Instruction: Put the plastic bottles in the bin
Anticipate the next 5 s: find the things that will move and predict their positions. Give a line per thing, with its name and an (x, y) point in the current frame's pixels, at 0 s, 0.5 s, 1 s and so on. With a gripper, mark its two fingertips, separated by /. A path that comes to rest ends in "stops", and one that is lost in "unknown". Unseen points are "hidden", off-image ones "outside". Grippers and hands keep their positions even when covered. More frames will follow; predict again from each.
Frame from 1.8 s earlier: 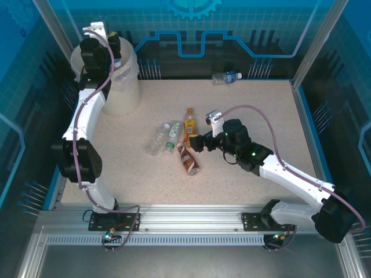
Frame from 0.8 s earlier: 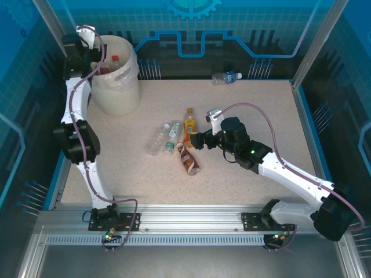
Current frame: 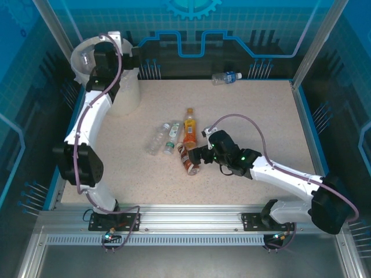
brown coffee bottle: (188, 160) (188, 160) (188, 160) (186, 157) (186, 150) (192, 127) (189, 120) (186, 118) (184, 116) (176, 110) (158, 97)
robot's left gripper: (112, 50)/(135, 49) (129, 85)/(147, 77) (137, 99)/(152, 91) (140, 104)/(155, 96) (141, 105)/(156, 97) (158, 111)/(171, 105) (179, 118)/(190, 113) (187, 121)/(194, 118) (188, 119)/(194, 117) (181, 114)/(188, 111) (159, 96)/(167, 93)
robot's right gripper: (192, 151)/(211, 145) (184, 171)/(202, 162) (184, 170)/(198, 163) (185, 170)/(195, 165) (184, 160)/(194, 156) (193, 139)/(201, 137) (187, 131)/(194, 130) (185, 132)/(191, 130) (182, 132)/(192, 128) (186, 134)/(201, 127) (193, 132)/(210, 128)

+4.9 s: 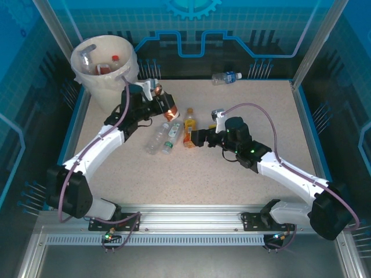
brown coffee bottle: (166, 104) (131, 70) (108, 49) (105, 46) (112, 54) (115, 61) stops
orange-label bottle: (190, 129) (190, 129) (190, 129) (190, 129) (190, 129) (190, 129) (190, 129) (190, 129) (189, 128) (193, 124) (189, 119)
robot's left gripper: (165, 101)/(173, 99) (127, 60)/(136, 56) (101, 49)/(106, 42) (96, 43)/(100, 31) (94, 52)/(100, 34) (96, 58)/(105, 41) (130, 93)/(143, 83) (125, 107)/(140, 97) (130, 112)/(145, 102) (145, 118)/(161, 110) (175, 121)/(188, 118)
robot's right gripper: (192, 132)/(209, 127) (195, 132)/(212, 128) (196, 130)/(214, 127) (197, 131)/(215, 128) (198, 130)/(217, 128) (195, 136)/(214, 136) (183, 135)/(200, 135) (183, 137)/(197, 137) (187, 142)/(198, 141) (193, 141)/(204, 140) (186, 140)/(196, 137)

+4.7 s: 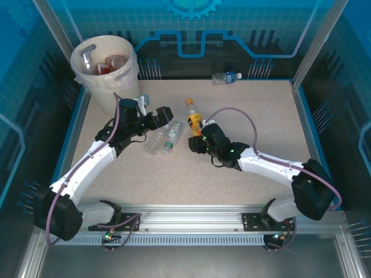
orange-label bottle: (195, 122) (185, 118) (182, 116) (171, 111) (160, 105) (144, 92) (117, 63) (103, 49) (106, 49) (108, 50) (118, 49)
robot's left gripper: (157, 120)/(172, 113) (181, 122)/(193, 119) (183, 114)/(193, 111) (183, 113)/(190, 110) (170, 108)/(178, 105) (140, 85)/(149, 82) (112, 54)/(122, 50) (92, 41)/(101, 36) (97, 43)/(106, 37) (98, 46)/(111, 33) (82, 48)/(97, 32)
robot's right gripper: (192, 140)/(203, 138) (183, 138)/(192, 135) (180, 138)/(188, 135) (178, 140)/(190, 135) (183, 139)/(200, 128) (191, 133)/(211, 125) (193, 133)/(213, 125) stops

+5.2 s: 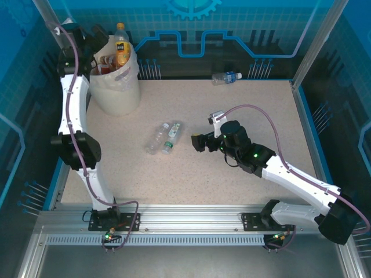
orange-label bottle: (122, 49) (117, 52) (109, 65) (107, 68) stops
clear unlabelled bottle: (157, 139) (157, 139) (157, 139) (157, 139) (157, 139) (154, 129) (150, 112) (145, 95) (120, 62) (101, 37) (102, 43)
robot's left gripper: (84, 47)/(100, 32) (110, 54)/(125, 48) (88, 64)/(104, 52) (117, 72)/(137, 64) (141, 128)/(161, 128) (147, 139)/(163, 141) (147, 142)/(159, 143) (143, 104)/(153, 103) (116, 54)/(123, 48) (106, 46)/(112, 36) (105, 49)/(113, 32)
robot's right gripper: (195, 135)/(215, 127) (195, 136)/(214, 129) (195, 137)/(215, 129) (198, 133)/(219, 128) (203, 133)/(224, 130) (203, 133)/(224, 131) (203, 134)/(224, 131) (202, 135)/(223, 132) stops

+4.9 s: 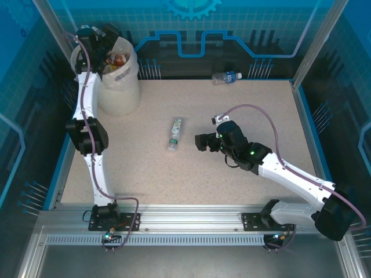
clear unlabelled bottle: (103, 42) (99, 49) stops
clear bottle with green label: (176, 133) (176, 133) (176, 133) (176, 133) (176, 133) (176, 133) (174, 131) (170, 127) (164, 119) (140, 94) (116, 64)
robot's left gripper: (105, 47)/(113, 30) (101, 58)/(110, 41) (131, 66)/(149, 58) (157, 99)/(177, 99) (168, 122)/(186, 125) (172, 126)/(188, 131) (174, 129)/(185, 132) (172, 129)/(181, 132) (162, 112)/(172, 113) (138, 88)/(148, 86) (103, 49)/(113, 46)
robot's right gripper: (199, 136)/(220, 132) (200, 137)/(221, 133) (199, 137)/(220, 134) (200, 136)/(221, 134) (200, 137)/(221, 135) (202, 137)/(223, 135) (203, 136)/(224, 134) (197, 136)/(216, 132) (185, 138)/(204, 131) stops

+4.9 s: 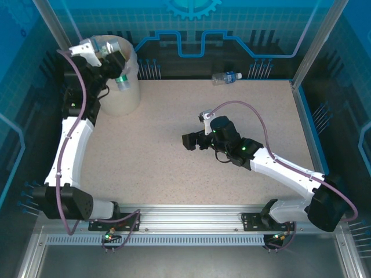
clear bottle with green label: (117, 64) (110, 62) (103, 59) (106, 62) (110, 65) stops
small clear bottle with blue label: (226, 78) (226, 78) (226, 78) (226, 78) (226, 78) (226, 78) (226, 78) (226, 77) (227, 75) (229, 74) (229, 85)
robot's left gripper: (108, 56)/(119, 52) (91, 42)/(101, 37) (87, 46)/(98, 41) (83, 48)/(102, 39) (105, 40)/(125, 34) (166, 78)/(178, 75) (168, 99)/(180, 95) (164, 103)/(178, 100) (164, 106)/(177, 103) stops
robot's right gripper: (185, 136)/(204, 129) (186, 136)/(205, 129) (187, 135)/(206, 129) (188, 135)/(207, 129) (198, 125)/(218, 122) (227, 95)/(243, 102) (224, 79)/(235, 92) (222, 73)/(228, 87) (222, 69)/(226, 83) (227, 69)/(227, 80) (226, 80)/(228, 88)

